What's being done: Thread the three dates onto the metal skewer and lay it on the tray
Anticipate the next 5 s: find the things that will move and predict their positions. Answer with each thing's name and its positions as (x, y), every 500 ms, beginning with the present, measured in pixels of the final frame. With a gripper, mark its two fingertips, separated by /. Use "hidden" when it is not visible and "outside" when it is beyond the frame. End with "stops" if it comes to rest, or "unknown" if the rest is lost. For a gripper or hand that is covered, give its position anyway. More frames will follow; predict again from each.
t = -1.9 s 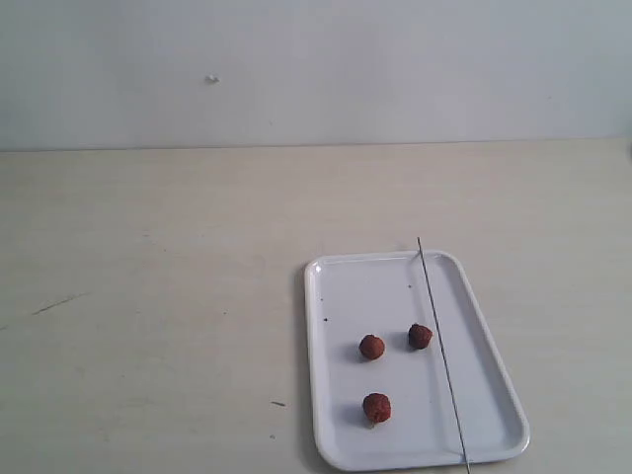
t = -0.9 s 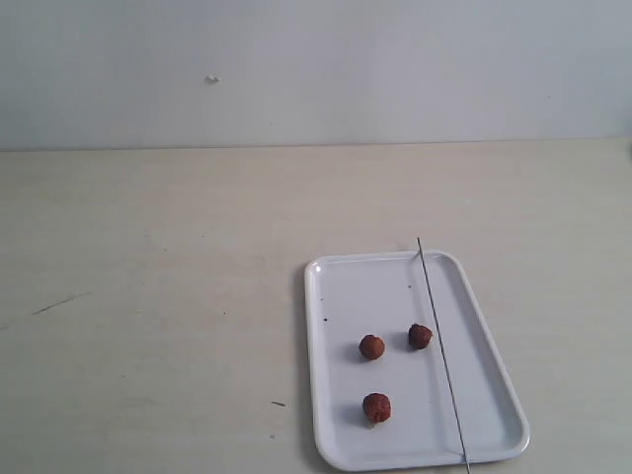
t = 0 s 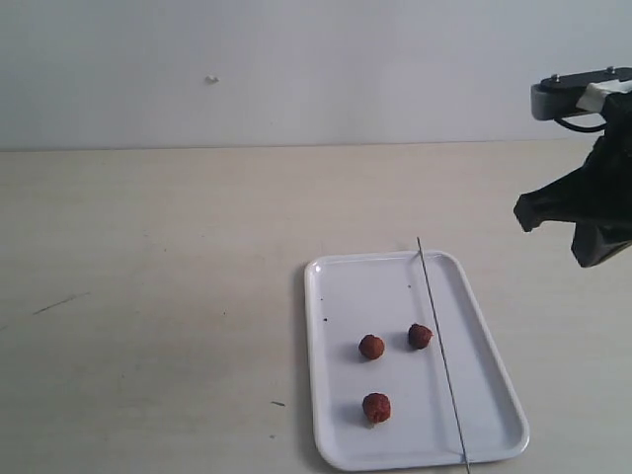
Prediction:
thin metal skewer: (443, 355) (443, 355) (443, 355) (443, 355) (443, 355) (444, 355) (445, 355) (447, 353) (479, 312) (535, 231) (565, 222)
robot's right gripper: (574, 258)/(575, 258) (473, 312)/(477, 311) (427, 370)/(463, 366) (426, 370)/(460, 367) (426, 373)/(459, 371) (431, 384)/(465, 381) (433, 386)/(467, 384) (446, 391)/(449, 391) (474, 343)/(477, 343) (545, 281)/(547, 281) (591, 285)/(594, 284)

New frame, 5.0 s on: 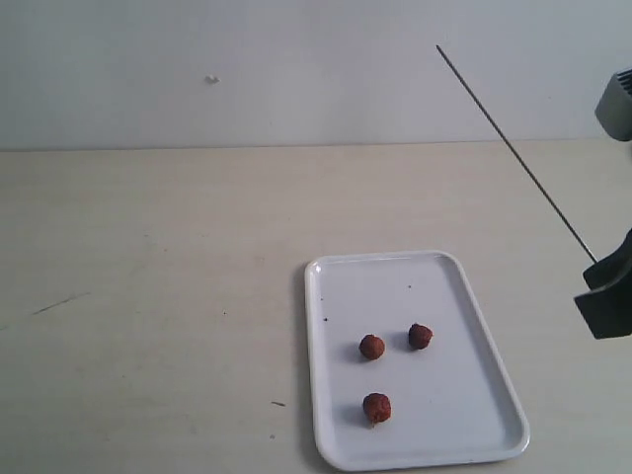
thin metal skewer: (565, 222) (565, 229) (613, 210) (619, 245) (608, 267) (597, 271) stops
robot's left gripper: outside outside outside (215, 219)/(229, 225) (299, 263)/(340, 292) (356, 310)/(402, 340) (357, 320)/(393, 356) (354, 330)/(390, 367) (352, 336)/(388, 373) (356, 332)/(392, 368) (357, 337)/(393, 372)
robot's right gripper: (591, 285)/(594, 284) (589, 291)/(592, 290) (624, 277)/(627, 276) outside (621, 313)/(623, 313) (616, 319)/(618, 318) stops

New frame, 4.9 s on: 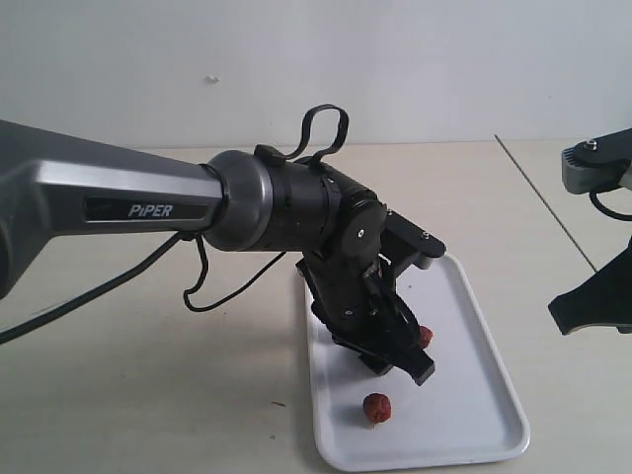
thin metal skewer: (596, 271) (596, 271) (596, 271) (596, 271) (596, 271) (596, 271) (596, 272) (579, 280) (555, 269) (540, 243) (526, 253)
round red date: hidden hidden hidden hidden hidden hidden hidden (413, 193) (417, 133) (403, 87) (403, 83)
robot's left gripper: (357, 337)/(393, 372) (360, 340)/(392, 370) (361, 340)/(391, 369) (365, 345)/(386, 365) (366, 345)/(386, 364) (368, 346)/(384, 362) (367, 333)/(383, 349) (418, 195)/(437, 189) (442, 122)/(458, 107) (407, 91)/(422, 76) (397, 83)/(412, 68)
robot's right gripper: (615, 319)/(617, 318) (615, 319)/(617, 318) (615, 319)/(617, 318) (615, 319)/(617, 318) (615, 319)/(617, 318) (615, 319)/(617, 318) (615, 319)/(617, 318) (600, 333)/(602, 332) (567, 346)/(569, 345) (563, 304)/(565, 303) (532, 311)/(534, 311)

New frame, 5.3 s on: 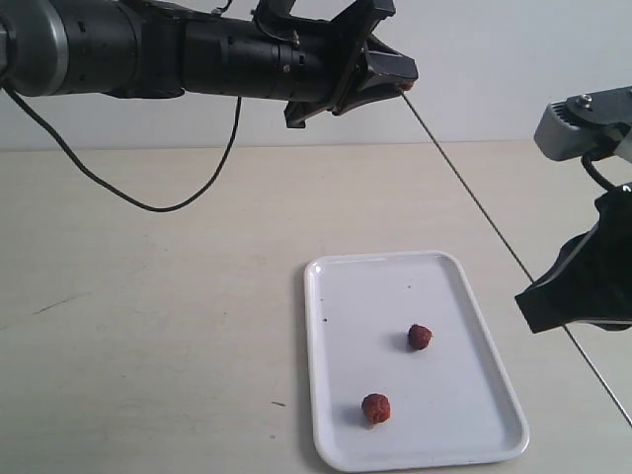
thin metal skewer: (517, 260) (529, 247) (529, 247) (528, 247) (528, 243) (516, 211) (505, 172) (501, 149) (499, 140) (506, 150) (519, 167)
round red date: (403, 80) (407, 78) (406, 73) (407, 71) (424, 77) (439, 82) (451, 86) (458, 90) hidden (486, 118) (497, 138)
robot's left gripper: (405, 84)/(420, 68) (409, 82)/(424, 66) (408, 77)/(422, 60) (410, 75)/(423, 57) (431, 83)/(446, 65) (447, 88)/(463, 72) (462, 93)/(479, 77) (465, 103)/(494, 78) (464, 117)/(510, 90) (444, 190)/(483, 198) (379, 281)/(401, 314)
robot's right gripper: (530, 306)/(532, 305) (544, 296)/(546, 296) (544, 296)/(546, 296) (543, 297)/(545, 296) (542, 296)/(545, 295) (521, 248)/(523, 248) (504, 188)/(506, 187) (501, 174)/(504, 174) (501, 171)/(503, 171) (512, 160)/(514, 160) (543, 185)/(545, 185)

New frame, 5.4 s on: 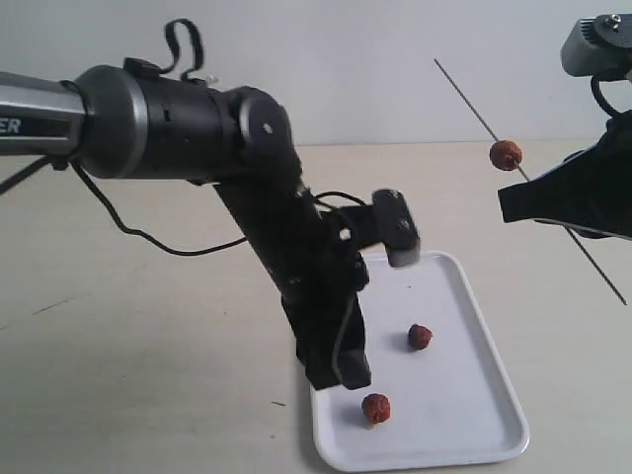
thin metal skewer: (530, 182) (531, 181) (531, 181) (531, 181) (531, 181) (531, 181) (531, 181) (534, 187) (541, 201) (573, 237) (524, 291)
round red date: (506, 155) (507, 154) (507, 154) (507, 154) (507, 154) (507, 154) (507, 154) (509, 160) (513, 174) (551, 218) (490, 258)
round red date: (376, 408) (376, 408) hidden hidden hidden hidden hidden hidden (447, 287) hidden hidden
robot's left gripper: (362, 338)/(365, 392) (387, 349)/(341, 393) (404, 397)/(356, 424) (417, 398)/(364, 425) (406, 398)/(352, 419) (407, 412)/(372, 429) (402, 420)/(386, 429) (429, 379)/(416, 393) (444, 290)/(445, 307) (402, 177)/(416, 177) (376, 146)/(387, 135)
robot's right gripper: (534, 207)/(537, 207) (535, 207)/(537, 206) (535, 207)/(538, 206) (535, 207)/(538, 206) (535, 207)/(538, 206) (535, 207)/(538, 206) (535, 207)/(538, 206) (536, 208)/(538, 207) (545, 225)/(548, 225) (585, 267)/(587, 267) (524, 310)/(526, 310)

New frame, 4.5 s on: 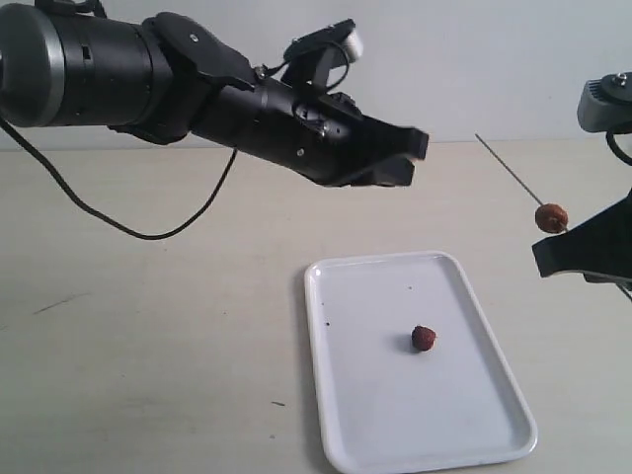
thin metal skewer: (573, 237) (524, 291) (512, 289) (507, 275) (505, 276) (513, 278) (510, 267) (505, 253) (503, 251) stops
round red date: (551, 218) (490, 258) (479, 255) (473, 240) (471, 239) (481, 247) (484, 242) (485, 233) (486, 234) (488, 235) (492, 236)
round red date: hidden hidden hidden hidden (379, 125) (377, 117) (382, 113) (389, 111) (392, 110) (397, 107) (402, 105)
robot's left gripper: (402, 177)/(416, 177) (376, 146)/(387, 135) (391, 140)/(402, 127) (386, 136)/(397, 124) (383, 139)/(400, 120) (378, 131)/(395, 111) (389, 132)/(406, 110) (397, 127)/(412, 104) (400, 126)/(416, 103) (404, 124)/(419, 100) (410, 123)/(425, 98)
robot's right gripper: (585, 267)/(587, 267) (524, 310)/(526, 310) (505, 327)/(507, 326) (511, 293)/(513, 293) (503, 300)/(505, 300) (527, 319)/(529, 318) (524, 303)/(526, 303) (524, 304)/(526, 304) (525, 306)/(527, 306) (525, 307)/(527, 307) (528, 311)/(530, 310)

